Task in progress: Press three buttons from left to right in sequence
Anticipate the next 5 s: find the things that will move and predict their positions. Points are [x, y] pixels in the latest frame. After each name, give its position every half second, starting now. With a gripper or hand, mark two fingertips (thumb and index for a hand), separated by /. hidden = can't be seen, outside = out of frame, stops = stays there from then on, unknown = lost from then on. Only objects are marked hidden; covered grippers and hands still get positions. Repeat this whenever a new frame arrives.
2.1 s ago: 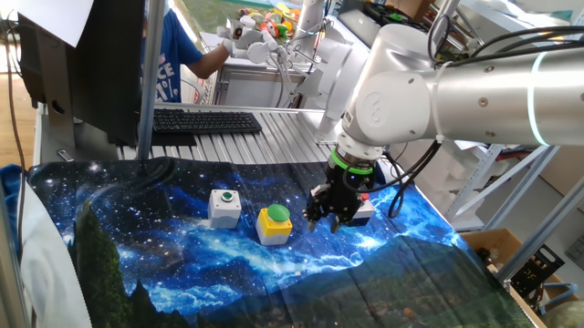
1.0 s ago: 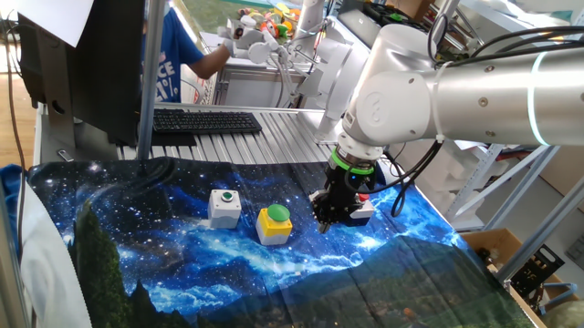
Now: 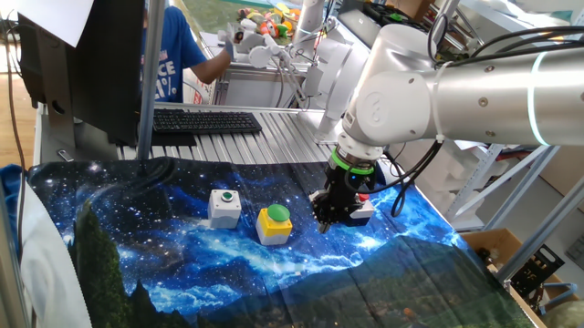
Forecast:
black robot gripper: [320, 231]/[323, 232] [323, 229]/[326, 229] [337, 214]/[340, 215] [358, 197]/[362, 197] [364, 191]/[368, 192] [370, 185]/[374, 186] stops
operator's hand: [231, 42]/[241, 36] [241, 38]/[251, 32] [248, 29]/[258, 25] [251, 31]/[261, 26] [251, 30]/[261, 26] [251, 29]/[260, 25] [251, 29]/[260, 25] [251, 29]/[260, 25] [251, 29]/[260, 25] [246, 32]/[256, 26] [236, 39]/[246, 31]

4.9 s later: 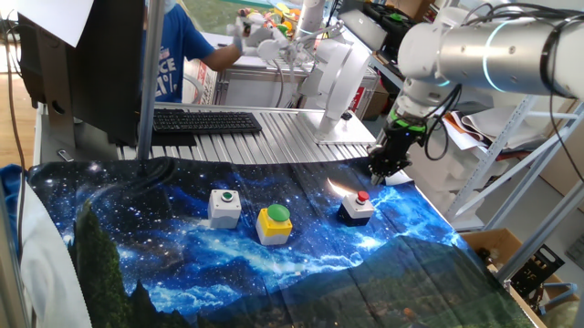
black robot gripper: [371, 184]/[375, 185] [372, 184]/[376, 185] [373, 184]/[377, 185] [372, 183]/[376, 184] [372, 182]/[375, 183] [368, 183]/[372, 184] [367, 168]/[371, 169] [368, 168]/[371, 169] [365, 171]/[368, 172] [363, 179]/[366, 180] [363, 186]/[365, 187]
operator's hand: [237, 37]/[247, 30] [230, 43]/[240, 37] [227, 47]/[237, 41] [226, 47]/[236, 42] [226, 47]/[236, 42] [226, 47]/[236, 42] [229, 44]/[240, 38] [230, 44]/[241, 37] [228, 47]/[239, 42] [227, 52]/[237, 46] [226, 56]/[236, 51]

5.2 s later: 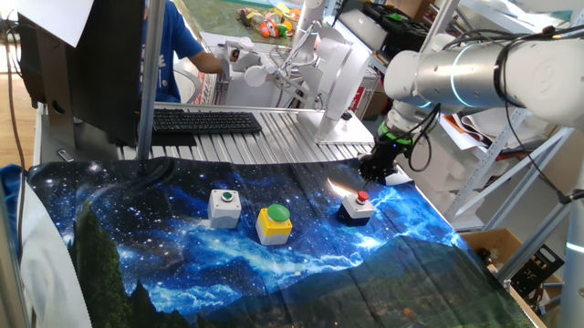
black robot gripper: [362, 189]/[365, 190] [361, 190]/[364, 190] [361, 193]/[364, 194] [363, 185]/[366, 186] [370, 167]/[373, 168] [368, 164]/[372, 165] [364, 167]/[368, 168] [363, 168]/[367, 169] [363, 172]/[367, 173] [359, 178]/[362, 179] [352, 181]/[355, 182]
operator's hand: [225, 58]/[235, 53] [225, 60]/[235, 55] [225, 59]/[235, 53] [228, 48]/[237, 40] [228, 42]/[239, 32] [225, 40]/[235, 31] [221, 41]/[231, 31] [221, 41]/[231, 31] [220, 43]/[231, 33] [218, 44]/[228, 35] [214, 44]/[224, 34]

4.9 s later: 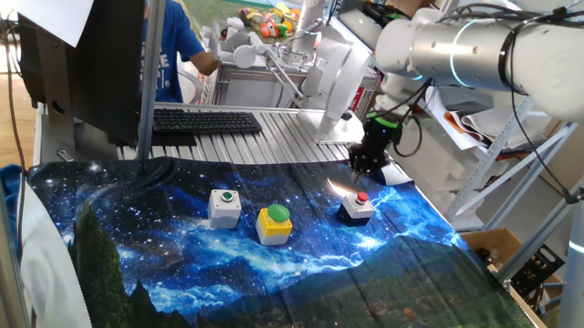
black robot gripper: [353, 183]/[356, 184] [349, 174]/[352, 175] [348, 173]/[351, 174] [348, 174]/[351, 175] [348, 175]/[351, 176] [351, 176]/[354, 177] [343, 169]/[346, 170] [330, 169]/[333, 170] [315, 170]/[318, 171] [302, 174]/[305, 175] [292, 187]/[295, 188]
operator's hand: [214, 45]/[224, 35] [214, 42]/[224, 30] [221, 41]/[231, 32] [234, 38]/[244, 31] [253, 33]/[264, 29] [256, 32]/[267, 27] [251, 29]/[262, 24] [245, 30]/[256, 24] [238, 31]/[249, 25] [232, 33]/[243, 26] [229, 36]/[240, 28]

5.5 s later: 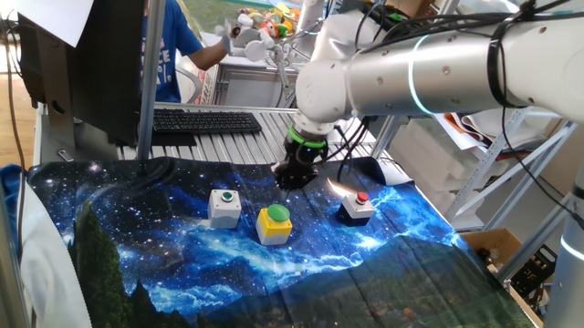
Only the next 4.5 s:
black robot gripper: [283, 200]/[286, 200] [276, 205]/[279, 206] [275, 210]/[277, 211] [277, 200]/[280, 200] [281, 189]/[284, 190] [281, 189]/[283, 190] [277, 189]/[280, 190] [274, 189]/[277, 190] [266, 190]/[269, 191] [252, 189]/[255, 190]
operator's hand: [225, 38]/[236, 31] [222, 42]/[233, 36] [222, 46]/[232, 40] [224, 34]/[234, 26] [224, 30]/[235, 20] [224, 30]/[234, 20] [222, 30]/[232, 19] [221, 31]/[230, 21] [217, 33]/[226, 23] [213, 36]/[222, 26]

